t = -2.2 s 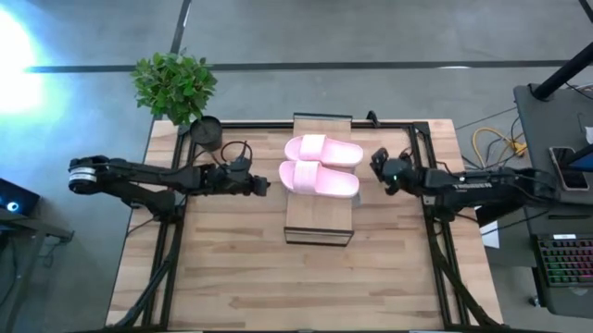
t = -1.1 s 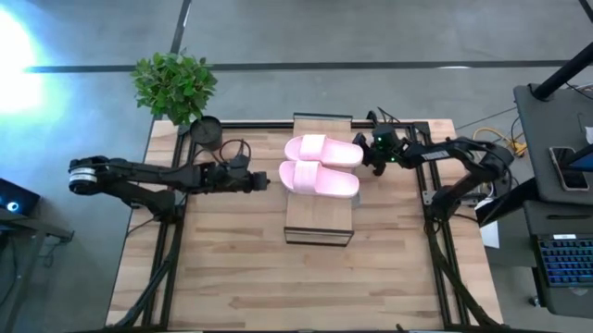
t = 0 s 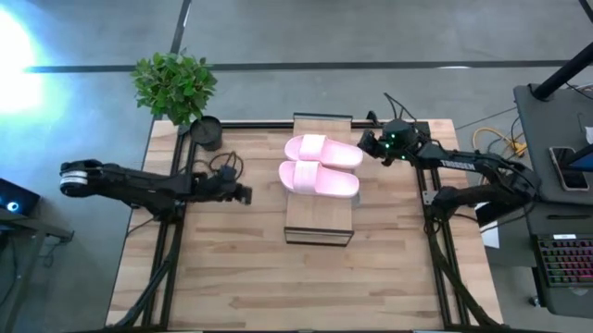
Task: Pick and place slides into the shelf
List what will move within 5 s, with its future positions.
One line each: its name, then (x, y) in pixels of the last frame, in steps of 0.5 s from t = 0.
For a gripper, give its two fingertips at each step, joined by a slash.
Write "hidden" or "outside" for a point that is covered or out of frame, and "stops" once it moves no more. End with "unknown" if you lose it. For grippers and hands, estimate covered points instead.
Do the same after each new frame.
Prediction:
robot's left gripper: (249, 188)/(249, 188) (243, 177)/(243, 177) (265, 175)/(265, 175) (281, 173)/(281, 173) (286, 171)/(286, 171) (272, 159)/(272, 159) (268, 152)/(268, 152) (285, 158)/(285, 158) (280, 162)/(280, 162) (282, 163)/(282, 163) (283, 166)/(283, 166)
robot's right gripper: (357, 146)/(357, 146) (360, 141)/(360, 141) (363, 147)/(363, 147) (366, 145)/(366, 145) (367, 144)/(367, 144) (373, 147)/(373, 147) (382, 155)/(382, 155) (376, 165)/(376, 165) stops

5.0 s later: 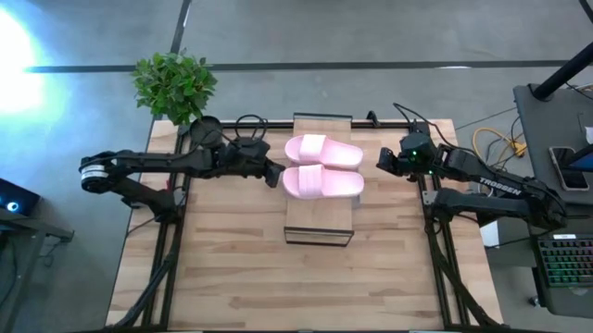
robot's left gripper: (283, 166)/(283, 166) (277, 146)/(277, 146) (285, 142)/(285, 142) (283, 146)/(283, 146) (267, 148)/(267, 148) (266, 158)/(266, 158) (241, 157)/(241, 157) (230, 164)/(230, 164) (220, 169)/(220, 169) stops
robot's right gripper: (377, 166)/(377, 166) (378, 164)/(378, 164) (378, 164)/(378, 164) (378, 164)/(378, 164) (373, 154)/(373, 154) (368, 166)/(368, 166) (382, 154)/(382, 154) (384, 159)/(384, 159) (390, 166)/(390, 166) (390, 179)/(390, 179) (387, 195)/(387, 195)

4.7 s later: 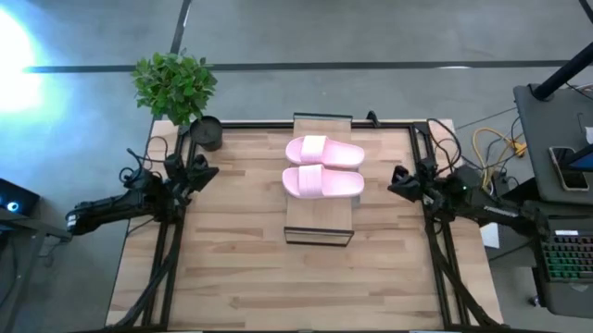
robot's left gripper: (220, 170)/(220, 170) (229, 183)/(229, 183) (234, 187)/(234, 187) (234, 182)/(234, 182) (235, 191)/(235, 191) stops
robot's right gripper: (388, 187)/(388, 187) (383, 199)/(383, 199) (378, 203)/(378, 203) stops

